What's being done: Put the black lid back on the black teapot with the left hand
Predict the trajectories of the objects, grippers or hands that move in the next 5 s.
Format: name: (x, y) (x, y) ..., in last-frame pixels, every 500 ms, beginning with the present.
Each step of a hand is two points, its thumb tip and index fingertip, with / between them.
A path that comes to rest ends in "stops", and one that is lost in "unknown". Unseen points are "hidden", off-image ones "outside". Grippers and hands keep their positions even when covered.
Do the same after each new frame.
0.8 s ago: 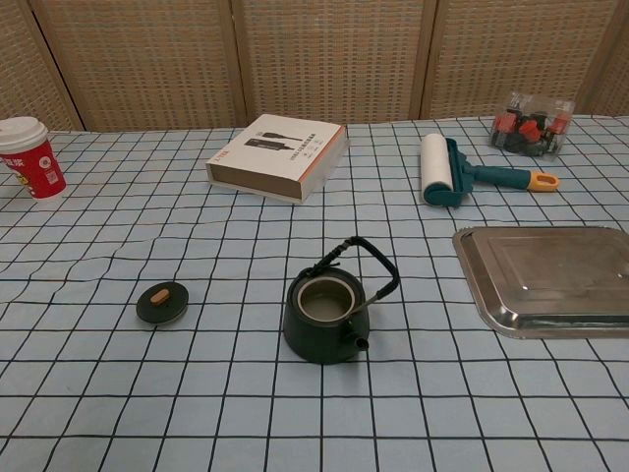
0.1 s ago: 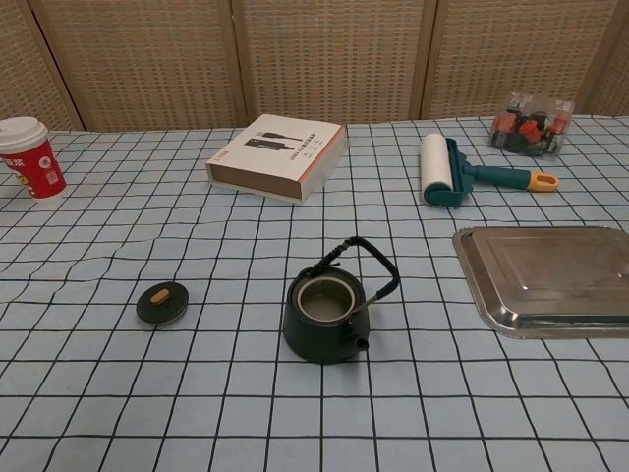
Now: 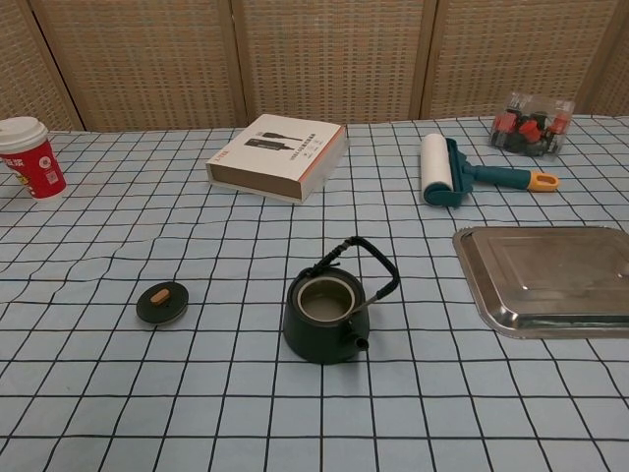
black lid with wooden knob: (162, 303) (162, 303) (162, 303) (162, 303) (161, 304) (161, 303) (174, 288) (234, 258) (307, 275) (325, 282) (328, 287)
left robot hand: outside (1, 289)/(62, 216) (60, 306)/(119, 238) (121, 323)/(175, 262) (140, 329)/(186, 278) (148, 329)/(185, 287) (162, 316)/(198, 271) (220, 288)/(260, 241) (293, 302)/(333, 258) (307, 306)/(349, 266) (310, 309)/(356, 266)

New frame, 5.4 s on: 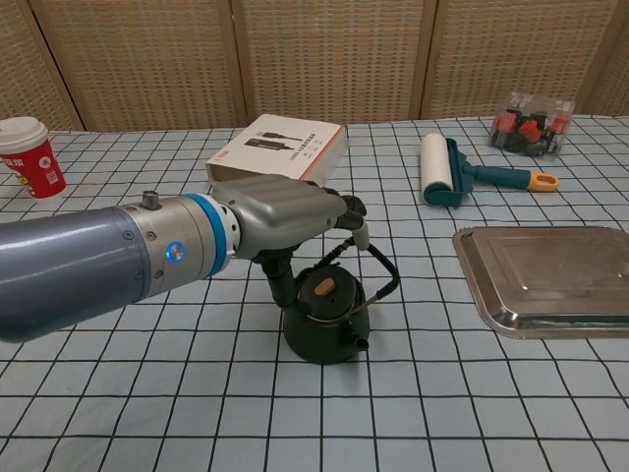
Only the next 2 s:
left robot hand: (309, 310)/(365, 248) (286, 285)/(346, 251) (273, 283)/(334, 265) (279, 289)/(340, 270) (279, 292)/(340, 274)

